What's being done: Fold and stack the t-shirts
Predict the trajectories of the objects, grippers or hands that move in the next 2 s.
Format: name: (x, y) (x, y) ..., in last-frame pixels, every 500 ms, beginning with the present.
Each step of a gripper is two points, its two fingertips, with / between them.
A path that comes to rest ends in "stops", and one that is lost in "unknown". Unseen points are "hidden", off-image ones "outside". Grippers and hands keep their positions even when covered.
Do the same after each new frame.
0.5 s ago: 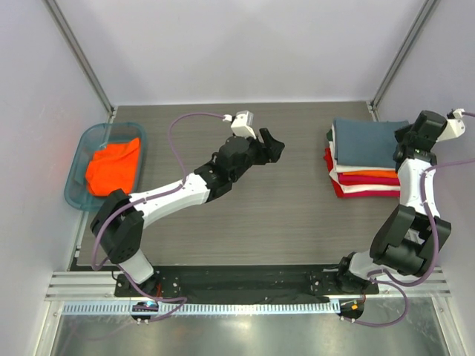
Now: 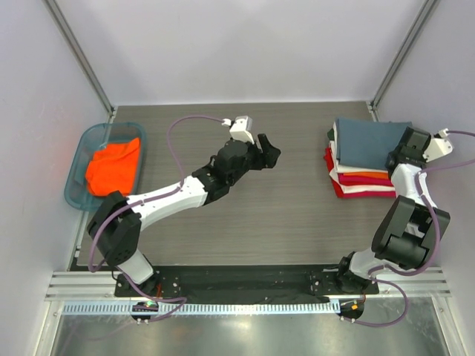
robot's left gripper: (263, 151)/(280, 150) (248, 153)/(268, 154) (202, 174)/(224, 173) (183, 190)/(209, 190) (180, 190)/(206, 190)
robot's right gripper: (402, 160)/(402, 160) (378, 135)/(378, 135) (314, 153)/(318, 154) (295, 183)/(315, 188) (295, 189)/(314, 194)

